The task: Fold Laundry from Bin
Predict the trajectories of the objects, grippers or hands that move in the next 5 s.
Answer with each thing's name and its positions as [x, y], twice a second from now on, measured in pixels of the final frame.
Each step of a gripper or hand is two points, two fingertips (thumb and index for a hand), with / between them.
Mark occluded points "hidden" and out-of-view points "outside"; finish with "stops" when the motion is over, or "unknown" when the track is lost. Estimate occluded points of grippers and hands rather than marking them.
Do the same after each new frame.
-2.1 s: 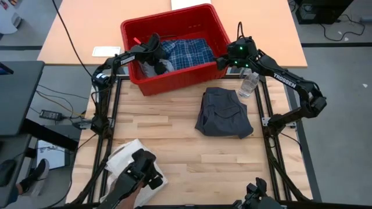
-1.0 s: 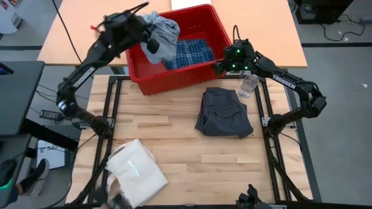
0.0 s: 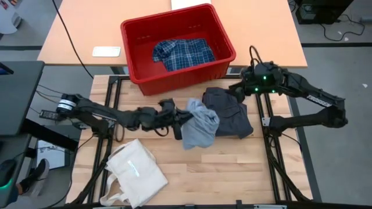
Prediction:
light blue garment: [200, 124] [196, 136] [193, 146] [191, 148] [189, 150] [189, 149] [187, 148] [187, 148] [185, 140] [182, 136] [180, 135]
robot's left gripper: [195, 113]/[195, 114] [177, 134]/[177, 134] [195, 136]/[195, 137] [189, 139]/[191, 142] [181, 135]/[183, 142] [178, 157]/[178, 166] [173, 162]/[174, 171] [176, 156]/[178, 165] [181, 148]/[186, 156] [179, 136]/[186, 142] [176, 135]/[176, 136]
robot's right gripper: [224, 91]/[228, 87] [219, 114]/[223, 110] [218, 127]/[222, 122] [222, 134]/[225, 127] [214, 153]/[211, 145] [207, 149]/[201, 146] [200, 144]/[199, 143] [197, 145]/[197, 145] [188, 130]/[189, 129] [182, 128]/[183, 128] [183, 130]/[184, 128]

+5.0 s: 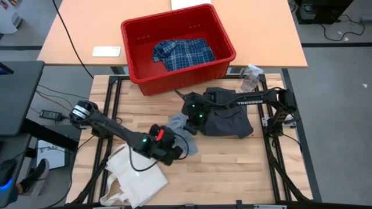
light blue garment: [180, 135] [175, 138] [171, 139] [171, 139] [173, 140] [184, 147] [191, 162] [200, 173] [199, 172] [191, 168] [186, 167]
robot's left gripper: [176, 135]/[176, 136] [160, 129]/[160, 130] [159, 127]/[159, 127] [161, 126]/[161, 127] [163, 125]/[163, 126] [173, 135]/[173, 136] [173, 160]/[173, 161] [180, 170]/[180, 171] [183, 168]/[183, 168] [174, 161]/[174, 161] [164, 155]/[165, 155]
robot's right gripper: [183, 130]/[184, 128] [196, 128]/[195, 119] [186, 131]/[184, 117] [182, 131]/[180, 123] [184, 129]/[184, 128] [195, 131]/[195, 130] [213, 152]/[213, 152] [225, 168]/[225, 168] [225, 166]/[225, 166] [212, 157]/[212, 157] [206, 154]/[206, 154]

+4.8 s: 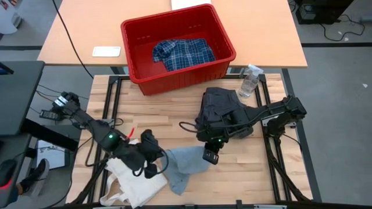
light blue garment: [185, 166] [188, 168] [189, 169] [186, 167] [184, 166] [186, 171] [191, 172] [194, 171] [196, 170] [199, 171] [203, 173]
robot's left gripper: [166, 154]/[166, 155] [168, 156]/[169, 156] [173, 172]/[173, 173] [176, 175]/[176, 175] [165, 149]/[165, 149] [174, 173]/[174, 174] [177, 186]/[177, 191] [174, 166]/[179, 172] [181, 161]/[187, 167] [187, 167]/[192, 172] [187, 164]/[191, 169]
robot's right gripper: [206, 155]/[206, 154] [210, 157]/[210, 157] [221, 169]/[221, 169] [219, 168]/[219, 167] [198, 144]/[198, 144] [207, 159]/[207, 158] [218, 171]/[217, 165] [220, 171]/[224, 160] [216, 160]/[220, 150] stops

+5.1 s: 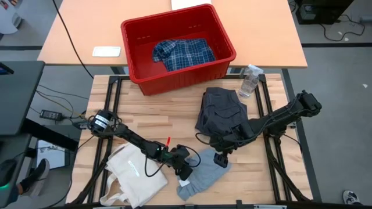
light blue garment: [203, 173] [204, 175] [204, 176] [204, 176] [204, 176] [205, 175] [205, 176] [205, 174] [210, 168] [220, 137] [226, 113]
robot's left gripper: [188, 164]/[191, 169] [189, 169]/[192, 175] [188, 170]/[192, 177] [189, 169]/[193, 176] [193, 167]/[198, 172] [190, 168]/[194, 174] [198, 167]/[201, 172] [205, 162]/[206, 163] [217, 156]/[217, 157] [228, 133]/[228, 133] [231, 88]/[232, 88]
robot's right gripper: [214, 161]/[218, 150] [209, 164]/[210, 152] [214, 161]/[217, 149] [214, 168]/[218, 158] [210, 167]/[212, 157] [212, 161]/[217, 155] [212, 164]/[216, 158] [210, 163]/[210, 162] [213, 163]/[213, 162] [227, 140]/[228, 140] [242, 105]/[243, 104]

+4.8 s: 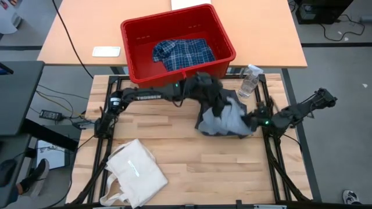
light blue garment: [226, 118] [227, 107] [221, 108] [217, 109] stops
robot's left gripper: [230, 102]/[230, 102] [231, 89]/[231, 89] [210, 98]/[210, 98] [203, 96]/[204, 98] [214, 107]/[215, 110] [213, 109]/[214, 112] [208, 101]/[210, 105] [181, 52]/[185, 54] [165, 37]/[170, 40] [167, 49]/[173, 53] [169, 52]/[170, 52]
robot's right gripper: [234, 119]/[235, 119] [243, 103]/[244, 102] [228, 109]/[229, 109] [226, 110]/[231, 110] [230, 98]/[237, 96] [226, 114]/[230, 111] [224, 109]/[227, 106] [211, 82]/[214, 76] [194, 54]/[198, 51] [190, 48]/[194, 45] [194, 53]/[199, 50]

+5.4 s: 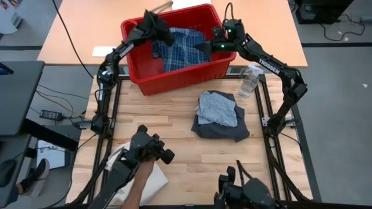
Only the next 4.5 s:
blue plaid garment: [181, 49] [184, 39] [186, 41] [188, 44] [185, 42] [183, 42] [188, 40] [191, 57] [188, 86] [185, 116]
hand on the left: [155, 158]/[151, 152] [146, 174]/[145, 165] [142, 193]/[141, 185] outside outside outside outside outside outside outside
hand on the right: outside [235, 199]/[244, 192] [253, 203]/[260, 197] outside outside outside outside outside outside outside
robot's left gripper: [169, 34]/[169, 34] [175, 19]/[176, 19] [175, 16]/[175, 16] [178, 19]/[178, 19] [169, 7]/[169, 8] [169, 12]/[169, 13] [164, 21]/[164, 21] [157, 27]/[157, 28] [158, 106]/[158, 106] [166, 149]/[166, 150]
robot's right gripper: [194, 46]/[197, 46] [201, 38]/[203, 37] [218, 35]/[221, 33] [217, 55]/[218, 48] [215, 61]/[210, 50] [196, 40]/[197, 37] [210, 26]/[210, 26] [221, 36]/[221, 36] [206, 109]/[206, 109] [203, 158]/[203, 157]

